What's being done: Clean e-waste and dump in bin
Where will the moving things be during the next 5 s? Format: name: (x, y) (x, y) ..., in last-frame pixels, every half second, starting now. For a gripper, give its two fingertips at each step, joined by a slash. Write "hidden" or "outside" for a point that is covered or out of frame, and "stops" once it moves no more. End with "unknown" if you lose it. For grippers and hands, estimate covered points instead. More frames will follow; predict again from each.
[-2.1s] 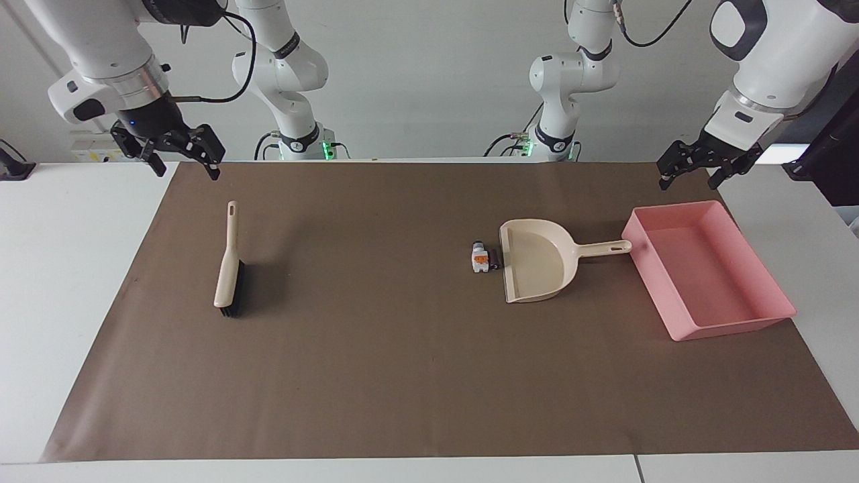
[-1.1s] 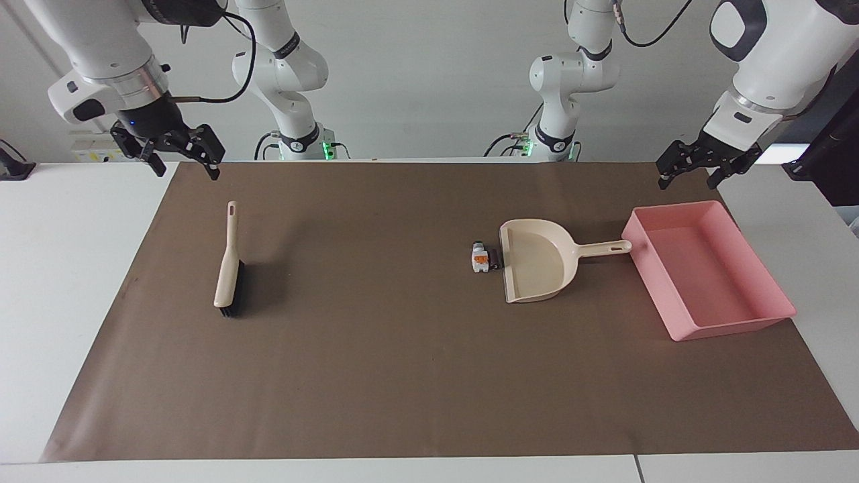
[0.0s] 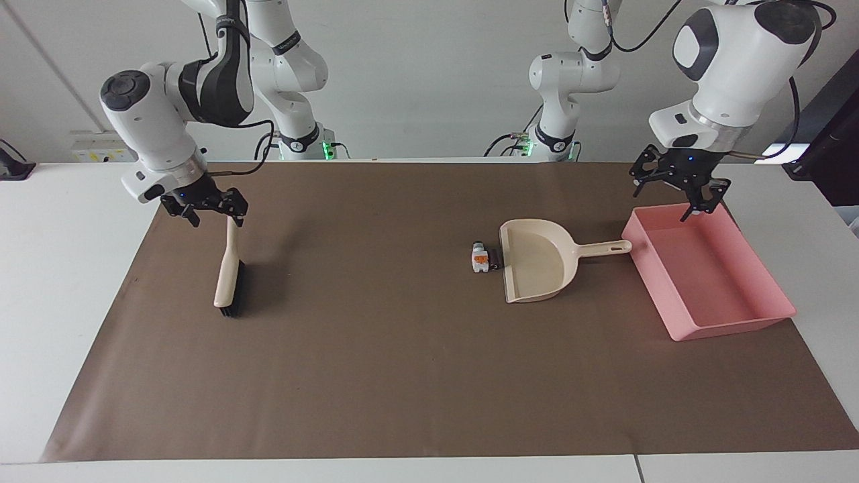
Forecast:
beige hand brush: (230, 266) (230, 266) (230, 266) (230, 266) (228, 267) (229, 268) (268, 265) (360, 252) (401, 235) (436, 248) (483, 243)
white electrical switch with orange and green parts: (479, 258) (479, 258) (479, 258) (479, 258) (479, 258) (479, 258) (479, 258) (479, 258) (479, 258) (479, 258) (495, 250)
robot's left gripper: (642, 194)/(686, 216) (619, 214)/(645, 244) (599, 230)/(612, 258) (591, 235)/(603, 260) (582, 238)/(593, 262) (586, 247)/(591, 257) (603, 243)/(607, 254) (599, 237)/(603, 248) (587, 239)/(591, 249) stops
robot's right gripper: (198, 224)/(238, 224) (210, 234)/(247, 234) (211, 236)/(246, 235) (218, 237)/(247, 237) (231, 240)/(241, 239) (229, 240)/(239, 239) (273, 235)/(284, 235) (355, 221)/(366, 220) (393, 205)/(403, 205) (424, 219)/(433, 218) (470, 217)/(479, 215)

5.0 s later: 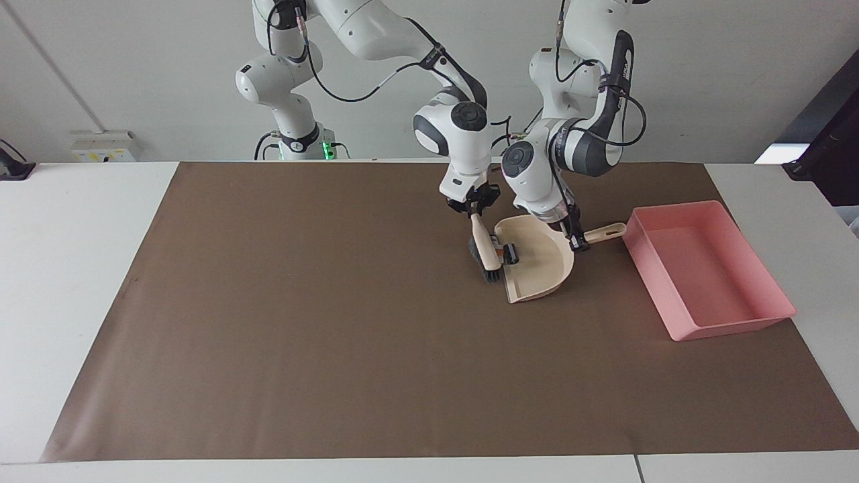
beige hand brush: (485, 243) (521, 233) (489, 203) (365, 204) (228, 249) (208, 267) (226, 267) (226, 266) (228, 266) stops
beige dustpan: (542, 255) (540, 255) (544, 258) (594, 246) (680, 238) (741, 235) (755, 245) (751, 243) (749, 231) (689, 224) (602, 236)
white electrical switch with orange and green parts: (495, 250) hidden (522, 248) (572, 236) (654, 229) (714, 226) (718, 240) hidden hidden hidden hidden
small black electronic part: (510, 254) (551, 250) (554, 254) (606, 243) (688, 234) (749, 229) (736, 244) (682, 264) (685, 266) hidden (717, 262)
robot's left gripper: (583, 239)/(587, 248) (580, 241)/(583, 251) (584, 249)/(587, 259) (637, 235)/(643, 245) (727, 221)/(737, 231) (800, 215)/(809, 226) (819, 220)/(827, 232) (811, 212)/(819, 224) (838, 185)/(847, 198) (749, 205)/(755, 217) (634, 225)/(637, 236)
robot's right gripper: (472, 216)/(481, 214) (511, 204)/(520, 202) (477, 170)/(487, 168) (362, 166)/(373, 165) (226, 215)/(238, 215) (209, 236)/(219, 236) (230, 237)/(240, 237) (229, 238)/(239, 238) (232, 238)/(241, 238) (236, 239)/(245, 238) (227, 242)/(251, 240)

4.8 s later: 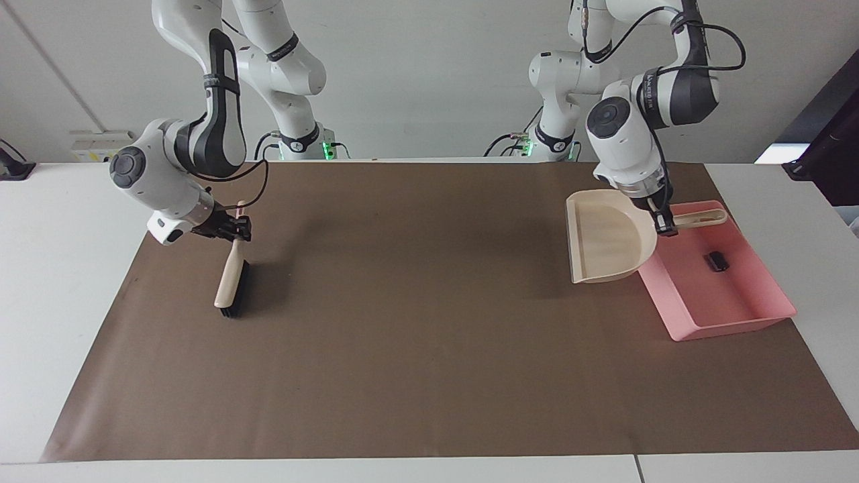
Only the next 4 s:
beige dustpan: (620, 233) (573, 240) (543, 244) stops
robot's left gripper: (669, 222)/(673, 233) (602, 232)/(604, 243) (586, 238)/(587, 248) (588, 227)/(592, 249) (624, 206)/(648, 230) (620, 207)/(660, 213) (659, 205)/(701, 201) (674, 177)/(718, 174) (667, 173)/(710, 169)
robot's right gripper: (234, 240)/(248, 239) (210, 246)/(248, 244) (172, 253)/(217, 253) (132, 190)/(181, 198) (136, 180)/(185, 189) (149, 182)/(198, 189) (155, 179)/(205, 186) stops

